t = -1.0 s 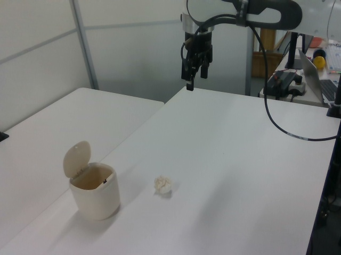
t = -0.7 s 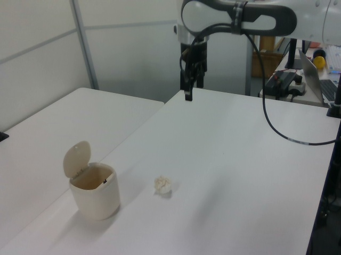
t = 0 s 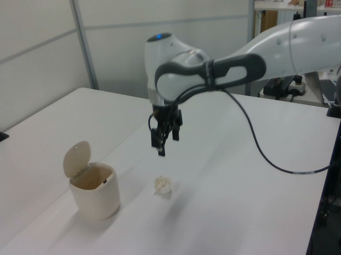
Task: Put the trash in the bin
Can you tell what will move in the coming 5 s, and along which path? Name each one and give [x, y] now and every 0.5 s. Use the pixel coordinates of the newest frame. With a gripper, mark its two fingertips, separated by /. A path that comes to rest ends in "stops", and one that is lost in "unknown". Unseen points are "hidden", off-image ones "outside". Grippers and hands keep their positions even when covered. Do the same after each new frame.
crumpled white paper ball: [163, 185] [163, 185] [163, 185] [163, 185] [163, 184] [159, 170] [146, 149] [120, 160] [104, 170] [102, 168] hidden
gripper: [176, 140]/[163, 154] [174, 164]/[162, 181] [178, 171]/[166, 189] [174, 179]/[161, 196] [170, 185]/[162, 197] [165, 170]/[161, 176] [151, 150]/[146, 155] [122, 165]/[116, 171] [102, 173]/[97, 176] [106, 167]/[92, 175] [111, 158]/[88, 170]

